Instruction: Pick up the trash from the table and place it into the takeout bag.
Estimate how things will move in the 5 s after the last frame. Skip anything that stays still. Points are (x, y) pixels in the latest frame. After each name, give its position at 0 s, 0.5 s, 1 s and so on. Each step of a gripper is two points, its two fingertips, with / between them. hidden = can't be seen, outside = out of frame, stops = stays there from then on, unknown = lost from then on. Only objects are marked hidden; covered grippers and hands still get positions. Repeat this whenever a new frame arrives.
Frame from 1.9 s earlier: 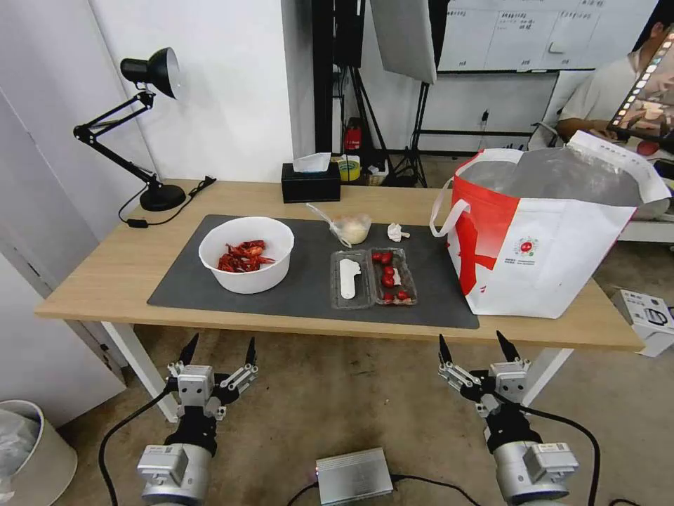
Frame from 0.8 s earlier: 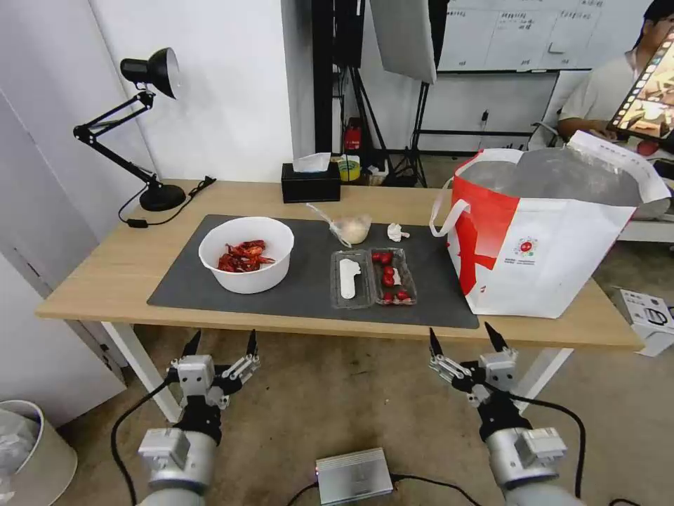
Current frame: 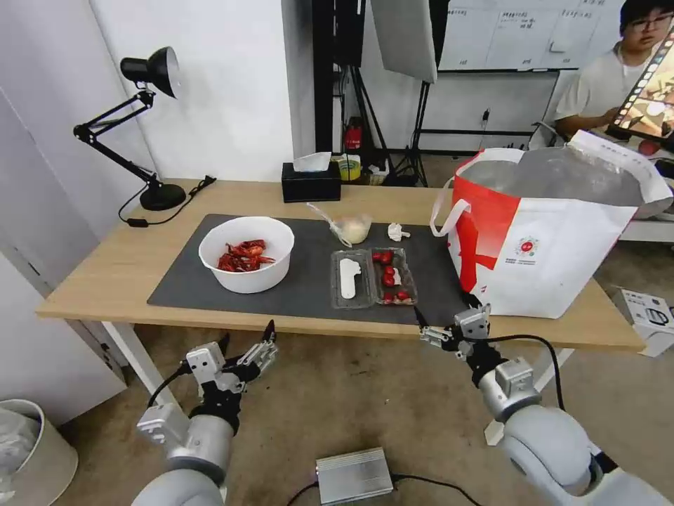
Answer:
robot's left gripper: (226, 337)/(271, 323) (258, 341)/(294, 317) (287, 345)/(316, 316) (303, 351)/(332, 322) (318, 340)/(345, 309) (334, 322)/(359, 288) (357, 319)/(381, 283) (364, 315)/(389, 280) (361, 315)/(389, 282) (355, 307)/(384, 276) (359, 312)/(388, 281)
robot's right gripper: (461, 293)/(415, 311) (461, 295)/(414, 313) (463, 296)/(416, 315) (474, 299)/(426, 320) (487, 297)/(437, 317) (499, 297)/(447, 316) (505, 300)/(453, 318) stops

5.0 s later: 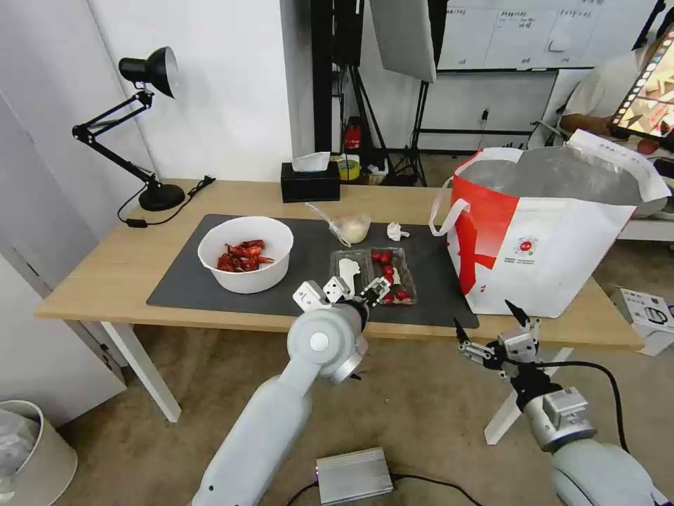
clear plastic clamshell box with cherry tomatoes: (373, 277) (373, 277) (373, 277) (372, 276) (370, 274) (370, 272) (371, 270) (374, 268) (379, 266) (384, 267) (386, 270)
robot's left gripper: (359, 312)/(388, 281) (361, 312)/(390, 282) (360, 310)/(390, 280) (358, 308)/(387, 277) (352, 304)/(380, 272) (344, 297)/(371, 265) (344, 287)/(371, 255) (345, 282)/(371, 249) (355, 273)/(383, 241) (369, 270)/(399, 238) (382, 269)/(414, 238)
robot's right gripper: (508, 304)/(456, 321) (508, 304)/(456, 321) (506, 306)/(455, 322) (502, 309)/(452, 325) (499, 311)/(449, 328) (495, 313)/(445, 330) (491, 315)/(442, 333) (486, 316)/(438, 334) (488, 316)/(440, 333) (490, 315)/(442, 332) (499, 309)/(449, 325)

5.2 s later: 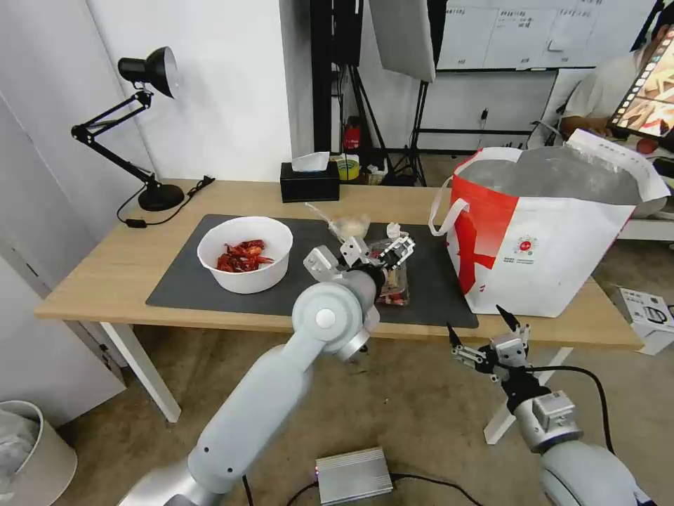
robot's left gripper: (381, 268)/(413, 238) (379, 254)/(407, 239) (392, 243)/(400, 243) (392, 270)/(392, 270) (386, 281)/(386, 281) (380, 277)/(380, 277) (389, 279)/(389, 279) stops
robot's right gripper: (499, 309)/(449, 326) (498, 309)/(448, 326) (496, 309)/(447, 326) (493, 309)/(444, 323) (490, 286)/(445, 287) (458, 283)/(427, 264) (450, 275)/(424, 251) (439, 269)/(415, 244) (419, 271)/(395, 247) (415, 270)/(390, 246) (409, 263)/(384, 240)

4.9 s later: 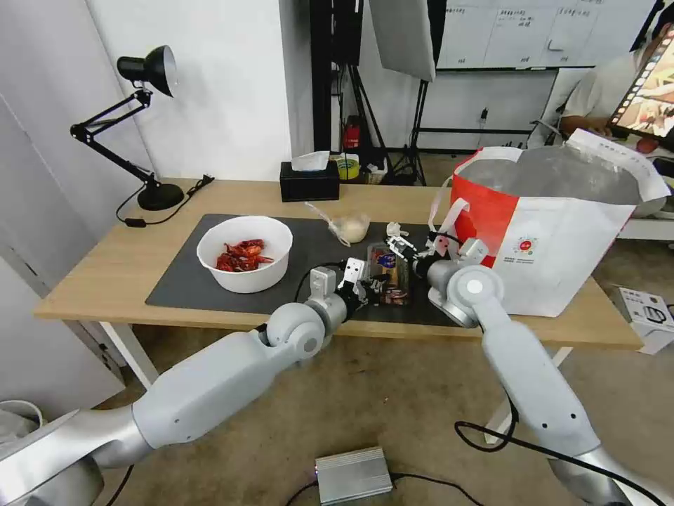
robot's left gripper: (389, 276)/(389, 276) (389, 273)/(390, 273) (390, 274)/(390, 274) (391, 273)/(391, 273) (390, 272)/(390, 272) (391, 271)/(391, 272) (392, 271)/(392, 271) (390, 268)/(397, 270) (373, 254)/(403, 260) (357, 256)/(395, 264) (341, 251)/(379, 257)
robot's right gripper: (410, 263)/(385, 240) (405, 267)/(380, 244) (402, 272)/(378, 249) (399, 274)/(374, 250) (399, 272)/(374, 248) (393, 268)/(373, 248) (385, 266)/(378, 259) (385, 265)/(385, 265) (385, 268)/(385, 267) (386, 267)/(386, 267) (388, 262)/(388, 262)

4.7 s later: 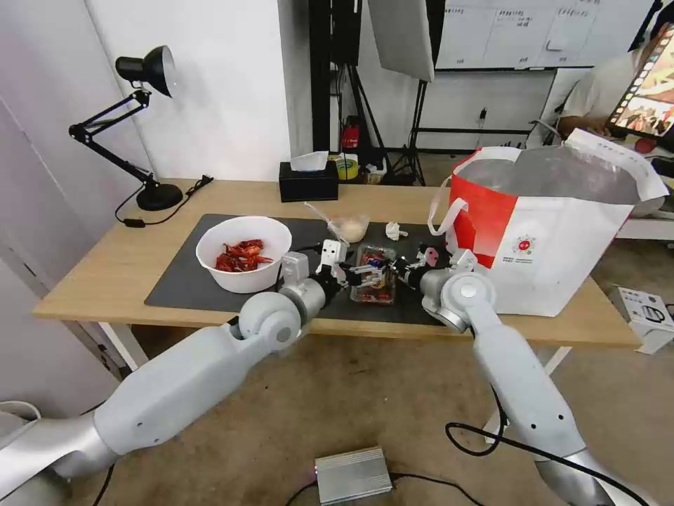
clear plastic clamshell box with cherry tomatoes: (374, 274) (376, 264) (378, 255) (388, 238) (403, 216) (437, 175) (477, 134) (522, 115) (546, 133) (551, 152) (543, 168)
robot's left gripper: (354, 254)/(392, 262) (337, 252)/(376, 259) (318, 253)/(357, 259) (293, 262)/(332, 267) (285, 271)/(324, 277) (284, 274)/(324, 281) (284, 279)/(324, 286) stops
robot's right gripper: (386, 266)/(386, 266) (387, 257)/(387, 257) (388, 245)/(388, 244) (393, 220)/(393, 220) (418, 194)/(418, 194) (456, 150)/(456, 150) (497, 113)/(497, 113) (544, 91)/(544, 91) (577, 108)/(576, 108) (580, 136)/(580, 136) (573, 150)/(573, 150)

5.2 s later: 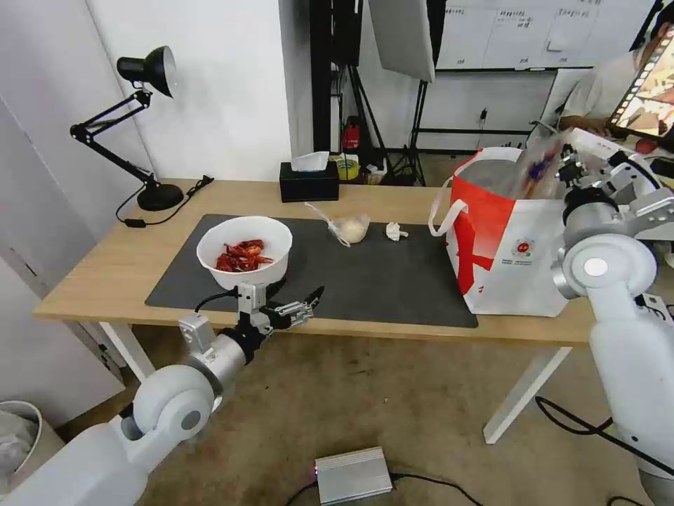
robot's left gripper: (284, 281)/(323, 289) (284, 281)/(323, 289) (282, 279)/(322, 287) (279, 277)/(319, 284) (269, 277)/(308, 286) (258, 283)/(297, 292) (243, 294)/(283, 303) (225, 299)/(265, 309) (222, 306)/(262, 316) stops
robot's right gripper: (573, 153)/(568, 147) (581, 161)/(561, 135) (575, 158)/(549, 123) (555, 137)/(531, 103) (498, 185)/(457, 184) (465, 252)/(425, 265) (456, 290)/(416, 304) (460, 306)/(420, 318) (463, 313)/(422, 324) (463, 316)/(421, 326) (462, 320)/(420, 330)

